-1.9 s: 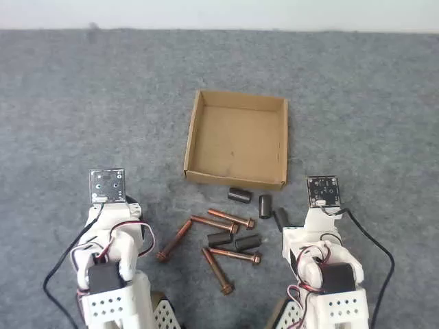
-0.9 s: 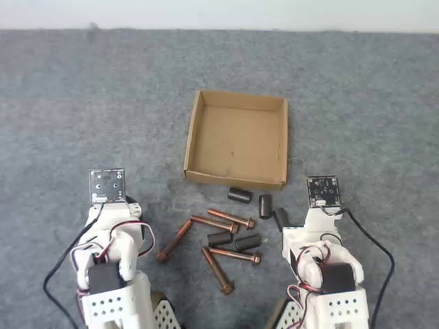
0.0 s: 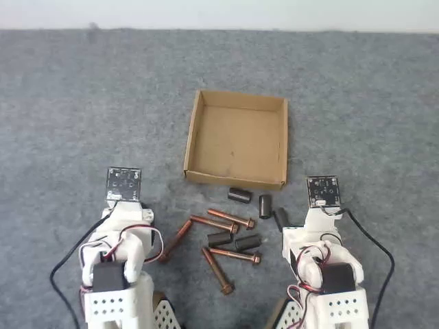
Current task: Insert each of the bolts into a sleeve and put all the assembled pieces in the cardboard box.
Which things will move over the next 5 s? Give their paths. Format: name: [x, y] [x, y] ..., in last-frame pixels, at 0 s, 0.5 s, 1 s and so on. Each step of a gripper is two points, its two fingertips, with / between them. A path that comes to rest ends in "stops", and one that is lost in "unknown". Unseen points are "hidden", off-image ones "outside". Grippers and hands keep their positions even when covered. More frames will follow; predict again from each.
left gripper: [134, 202]/[139, 202] [117, 183]/[123, 182] [84, 190]/[91, 188] [71, 189]/[77, 186] [71, 191]/[77, 186] [71, 191]/[77, 186] [71, 191]/[77, 187] [77, 188]/[85, 183] [86, 181]/[97, 177] [127, 200]/[135, 203] [177, 225]/[179, 236]
right gripper: [303, 229]/[309, 229] [313, 226]/[319, 227] [298, 222]/[304, 219] [286, 226]/[292, 222] [276, 233]/[284, 223] [270, 223]/[286, 212] [272, 220]/[289, 212] [281, 216]/[297, 211] [297, 210]/[309, 208] [309, 205]/[321, 204] [321, 200]/[332, 200]

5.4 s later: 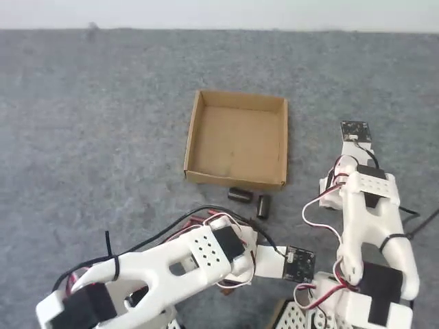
left gripper: [216, 245]/[214, 263] [221, 245]/[219, 263] [221, 244]/[220, 261] [232, 247]/[231, 260] [237, 251]/[236, 258] [229, 233]/[231, 240] [221, 215]/[226, 221] [209, 197]/[217, 202] [183, 176]/[191, 179] [157, 156]/[166, 157] [136, 139]/[146, 138]
right gripper: [330, 196]/[342, 197] [335, 196]/[347, 197] [336, 195]/[348, 197] [336, 195]/[348, 197] [336, 195]/[348, 197] [336, 194]/[348, 195] [336, 192]/[348, 193] [333, 184]/[344, 185] [315, 149]/[327, 149] [297, 115]/[311, 113] [280, 93]/[293, 90]

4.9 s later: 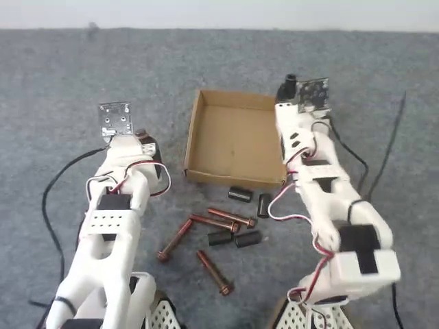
black sleeve: [290, 85] [271, 112] [252, 139] [237, 157] [229, 163] [226, 165] [226, 165] [226, 165] hidden hidden hidden
copper bolt: [142, 138] [141, 136] [141, 134] [141, 134] [147, 127] [169, 111] [198, 108] [222, 113] [232, 113] [233, 118] [228, 120]
left gripper: [136, 139]/[146, 138] [136, 137]/[146, 136] [135, 136]/[145, 134] [135, 135]/[145, 134] [142, 128]/[151, 126] [164, 112]/[174, 111] [193, 107]/[203, 108] [217, 112]/[227, 114] [227, 113]/[237, 115] [228, 118]/[238, 120] [223, 120]/[233, 122]
right gripper: [283, 87]/[297, 85] [264, 115]/[278, 112] [246, 143]/[259, 139] [231, 161]/[244, 156] [222, 167]/[236, 162] [219, 169]/[233, 164] stops

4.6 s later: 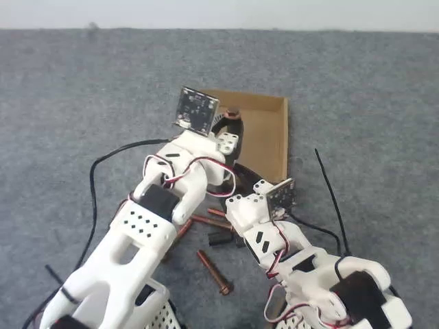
copper bolt: [232, 119] [227, 120] [230, 126] [233, 128] [230, 129] [226, 128] [222, 126] [222, 128] [223, 130] [225, 132] [227, 133]
left gripper: [227, 119]/[237, 121] [222, 120]/[232, 122] [225, 126]/[235, 128] [228, 128]/[238, 131] [225, 129]/[236, 131] [221, 128]/[231, 131] [217, 126]/[227, 129] [217, 128]/[227, 130] [218, 130]/[228, 132] [220, 132]/[230, 134] [222, 135]/[232, 137]

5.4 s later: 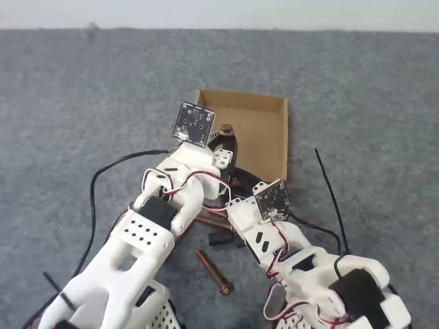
cardboard box: [237, 139] [237, 139] [237, 139] [237, 139] [237, 139] [237, 139] [240, 137] [246, 131] stops
black sleeve: hidden hidden hidden [234, 166] [234, 166] [235, 166] [242, 163] [261, 148] [267, 141] hidden hidden
copper bolt: [226, 134] [230, 156] [231, 158] [234, 161] [235, 161] [235, 161] [243, 158] [262, 143] [267, 137] [267, 131] [268, 125]
left gripper: [222, 136]/[232, 138] [224, 158]/[235, 160] [225, 161]/[235, 164] [221, 158]/[242, 167] [217, 157]/[243, 170] [203, 153]/[234, 171] [154, 149]/[176, 152] [130, 169]/[137, 168] [126, 177]/[130, 176] stops
right gripper: [220, 174]/[233, 168] [226, 171]/[239, 165] [227, 169]/[240, 164] [228, 169]/[241, 163] [228, 169]/[242, 163] [228, 169]/[242, 163] [236, 165]/[250, 160] [254, 149]/[269, 145] [259, 143]/[274, 140] [261, 135]/[275, 133] [263, 127]/[276, 124]

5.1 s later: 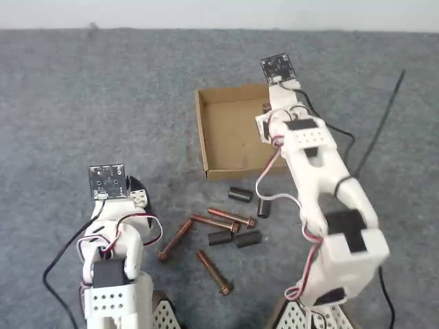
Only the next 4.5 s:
copper bolt: [268, 124] [272, 130] [269, 136] [258, 140] [253, 141] stops
black sleeve: [264, 206] [264, 206] [264, 206] [264, 206] [264, 206] [264, 206] [265, 207] [274, 213] [305, 202] [328, 197]
left gripper: [126, 178]/[130, 177] [126, 178]/[130, 177] [126, 178]/[130, 177] [126, 178]/[130, 177] [126, 178]/[130, 177] [126, 178]/[130, 177] [126, 178]/[130, 177] [126, 178]/[130, 177] [125, 178]/[130, 177] [144, 188]/[150, 189]
right gripper: [263, 125]/[276, 123] [265, 126]/[279, 123] [265, 128]/[287, 124] [276, 156]/[297, 151] [272, 183]/[292, 178] [257, 202]/[277, 195] [257, 204]/[272, 199] [265, 208]/[279, 204] [299, 196]/[312, 196] [323, 190]/[336, 192]

